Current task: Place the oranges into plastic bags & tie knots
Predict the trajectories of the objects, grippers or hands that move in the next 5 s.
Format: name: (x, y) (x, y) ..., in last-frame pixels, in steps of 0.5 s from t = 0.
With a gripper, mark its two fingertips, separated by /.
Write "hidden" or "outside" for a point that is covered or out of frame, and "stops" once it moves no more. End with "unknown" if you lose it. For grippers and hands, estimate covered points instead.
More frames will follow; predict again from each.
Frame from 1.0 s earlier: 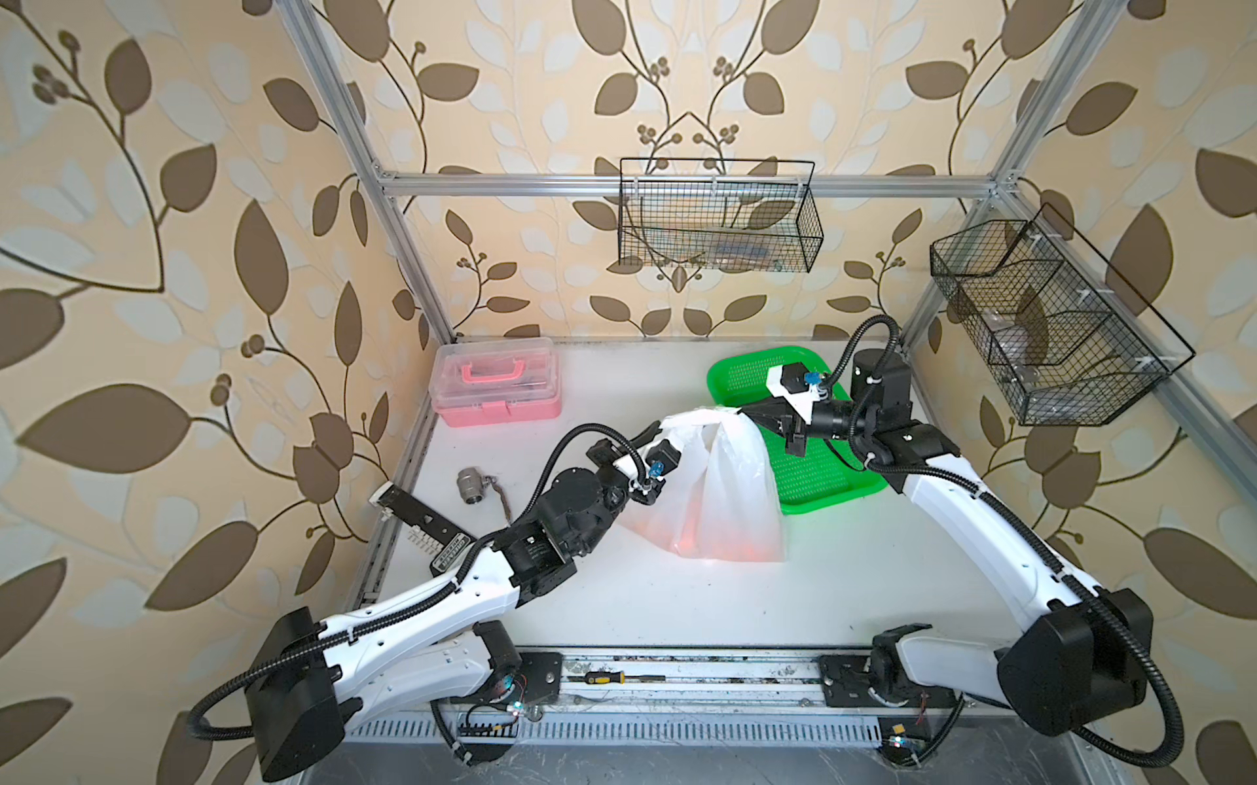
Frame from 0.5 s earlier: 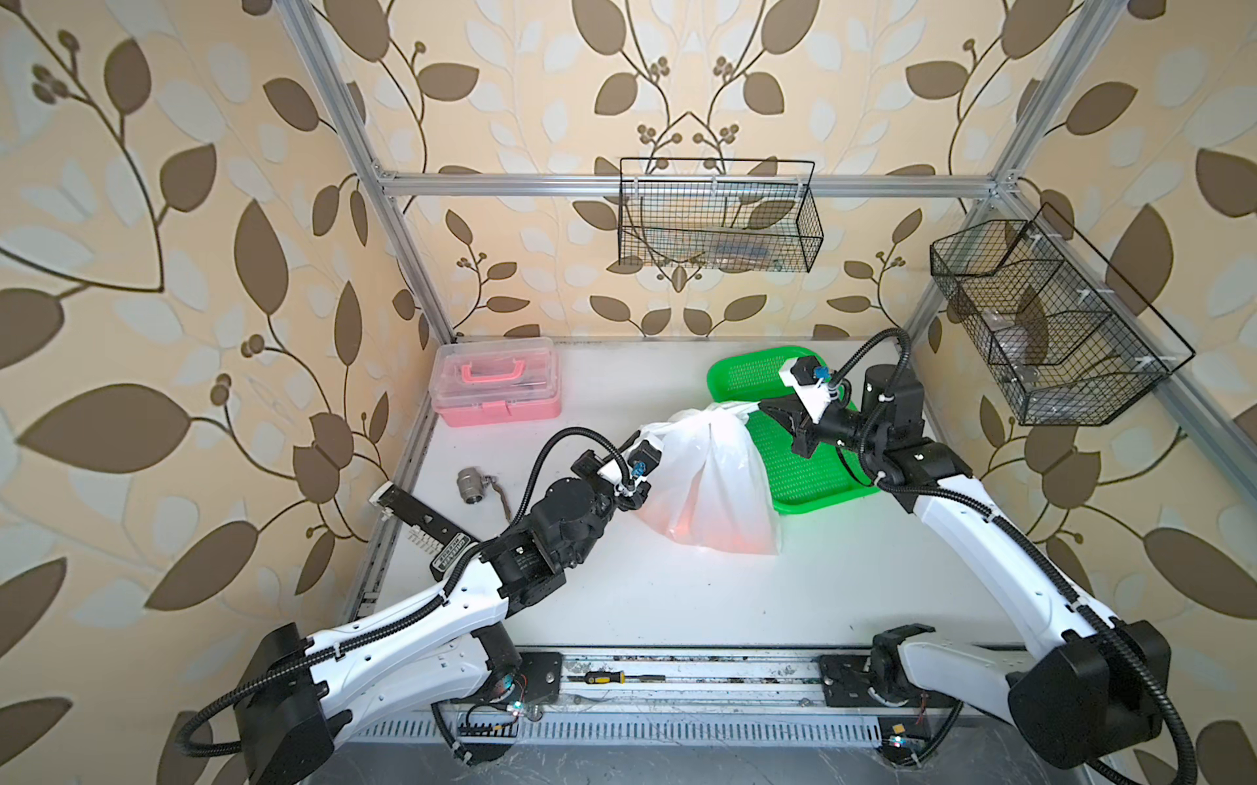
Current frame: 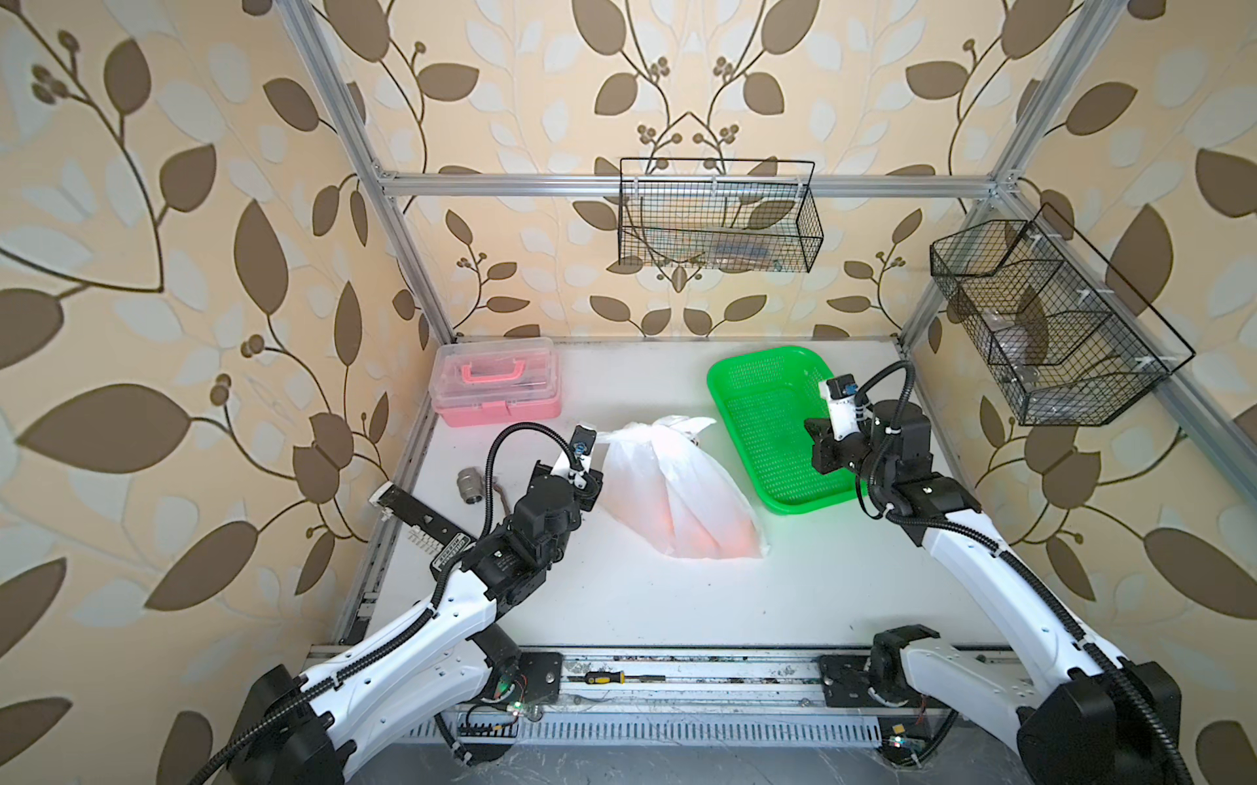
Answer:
robot's left gripper: (579, 443)/(581, 443) (597, 452)/(598, 452) (598, 450)/(600, 450) (583, 442)/(585, 442) (574, 454)/(576, 454) (505, 441)/(560, 442) (473, 473)/(529, 461) (461, 492)/(512, 475) (488, 474)/(537, 463) (491, 461)/(538, 454) (494, 461)/(540, 454)
robot's right gripper: (805, 423)/(807, 422) (728, 448)/(746, 408) (702, 428)/(709, 403) (730, 415)/(731, 414) (760, 429)/(761, 428) (818, 425)/(869, 405) (840, 475)/(894, 478) (832, 464)/(883, 468) (823, 448)/(873, 449) stops

